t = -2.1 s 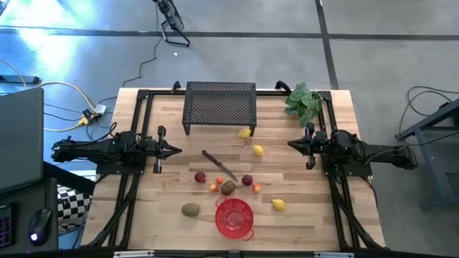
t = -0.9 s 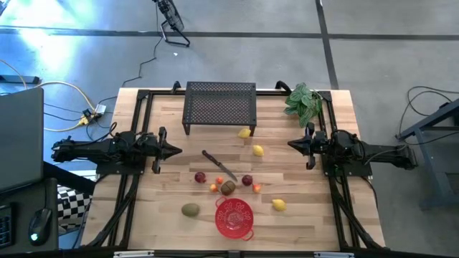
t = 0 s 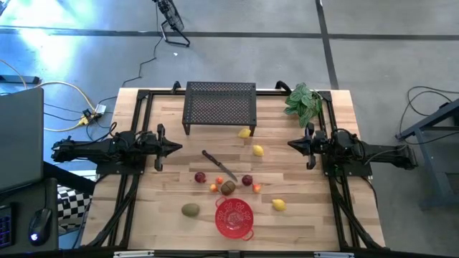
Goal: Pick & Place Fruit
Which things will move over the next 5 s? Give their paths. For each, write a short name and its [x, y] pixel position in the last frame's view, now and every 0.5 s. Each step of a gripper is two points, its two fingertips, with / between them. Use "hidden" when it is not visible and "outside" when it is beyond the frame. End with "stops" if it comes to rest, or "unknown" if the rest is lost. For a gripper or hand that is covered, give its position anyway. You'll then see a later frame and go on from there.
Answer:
robot's right gripper: [288, 143]/[288, 143] [289, 140]/[289, 140] [289, 138]/[289, 138] [284, 137]/[284, 137] [277, 137]/[277, 137] [266, 148]/[266, 148] [259, 153]/[259, 153] [247, 156]/[247, 156] [242, 169]/[242, 169] [243, 190]/[243, 190] [250, 196]/[250, 196]

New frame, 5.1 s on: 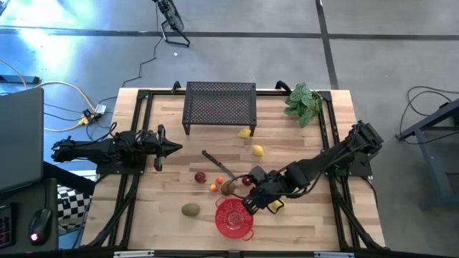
red colander: [234, 219] [234, 219] [234, 219] [234, 219] [234, 219] [234, 219] [234, 220] [235, 222] [235, 218] [237, 204] [234, 179]
robot's right gripper: [249, 196]/[249, 196] [248, 197]/[251, 194] [247, 201]/[253, 196] [245, 209]/[250, 203] [244, 208]/[249, 202] [242, 210]/[247, 204] [243, 209]/[245, 206] [244, 208]/[244, 207] [242, 205]/[242, 205] [244, 188]/[244, 188] [243, 165]/[243, 165]

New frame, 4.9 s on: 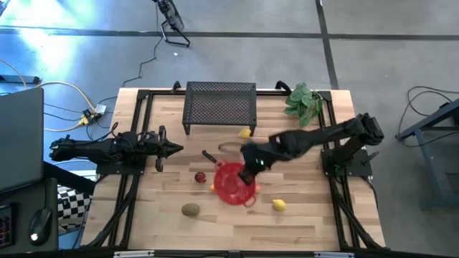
red colander: [235, 183] [234, 147] [237, 115] [234, 101] [236, 93] [239, 96] [242, 98] [236, 92] [231, 85] [240, 92] [238, 99]
robot's right gripper: [244, 169]/[244, 169] [242, 136]/[242, 136] [248, 107]/[248, 107] [243, 91]/[244, 91] [246, 84]/[247, 84] [252, 83]/[252, 83] [253, 92]/[253, 92] [248, 87]/[248, 87] [239, 77]/[239, 77] [249, 90]/[250, 90] [251, 94]/[251, 93]

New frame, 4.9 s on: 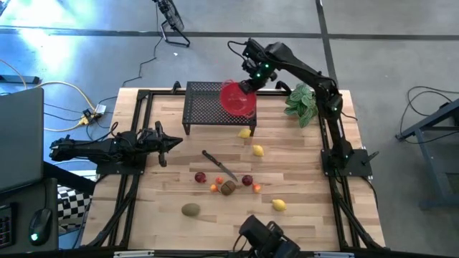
robot's right gripper: [249, 94]/[249, 94] [249, 91]/[250, 91] [246, 86]/[250, 84] [252, 72]/[257, 69] [264, 80]/[266, 79] [270, 87]/[270, 87] [268, 106]/[268, 106] [261, 130]/[261, 130] [262, 146]/[262, 146] [262, 156]/[262, 156] [259, 163]/[259, 163]

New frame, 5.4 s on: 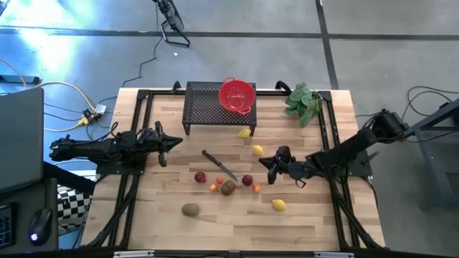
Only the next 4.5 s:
robot's right gripper: [259, 160]/[259, 160] [259, 159]/[259, 159] [259, 158]/[259, 158] [258, 153]/[258, 153] [251, 154]/[251, 154] [254, 149]/[254, 149] [252, 149]/[252, 149] [251, 148]/[256, 142] [252, 146]/[259, 138] [252, 144]/[259, 138]

